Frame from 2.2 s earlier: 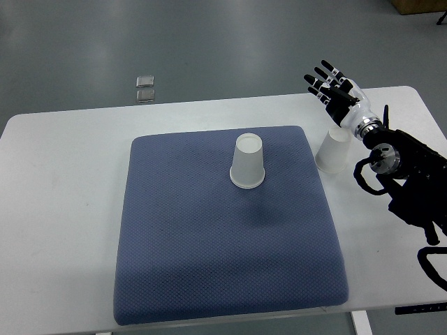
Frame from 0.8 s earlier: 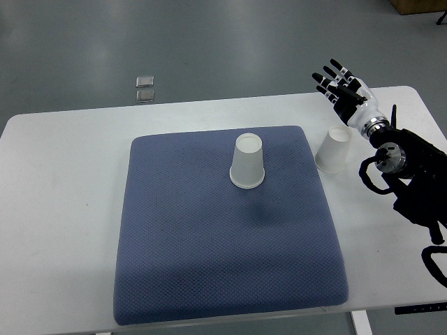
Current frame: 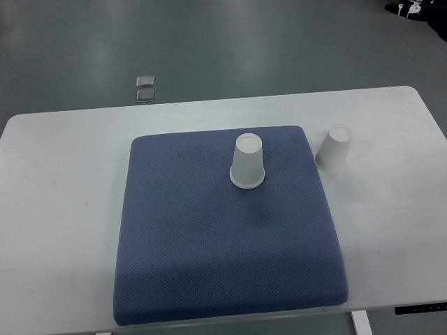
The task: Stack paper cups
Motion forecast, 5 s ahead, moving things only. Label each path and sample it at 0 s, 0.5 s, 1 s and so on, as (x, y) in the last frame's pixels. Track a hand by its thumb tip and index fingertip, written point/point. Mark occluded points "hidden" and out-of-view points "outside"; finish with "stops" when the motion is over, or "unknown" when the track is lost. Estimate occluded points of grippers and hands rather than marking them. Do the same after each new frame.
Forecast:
white paper cup: (334, 150) (334, 150) (334, 150) (334, 150) (334, 150) (334, 150) (334, 150) (333, 150) (323, 138) (308, 119) (293, 99)
black and white robot hand: (386, 8)/(370, 0) (374, 80)/(346, 29) (367, 111)/(331, 74) (359, 139)/(321, 108) (350, 154)/(315, 122) (348, 158)/(315, 125) (346, 159)/(318, 131) (341, 157)/(320, 137) (330, 144)/(311, 127) (316, 124)/(294, 108) (301, 104)/(278, 89)

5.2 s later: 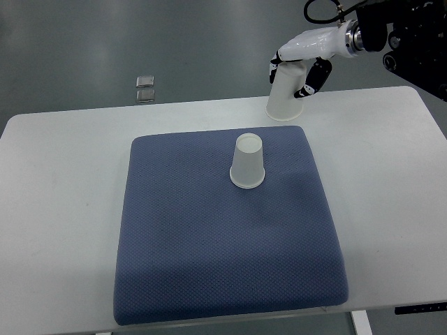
white paper cup: (287, 91) (275, 103) (262, 115) (252, 126) (251, 130) (248, 140) (246, 153) stops
black and white robot hand: (295, 96)/(271, 82) (283, 107)/(258, 94) (271, 119)/(246, 106) (262, 129)/(235, 115) (264, 134)/(233, 116) (266, 141)/(227, 112) (277, 135)/(239, 104) (312, 113)/(286, 77) (301, 85)/(307, 51) (312, 66)/(332, 45) (328, 58)/(349, 50)

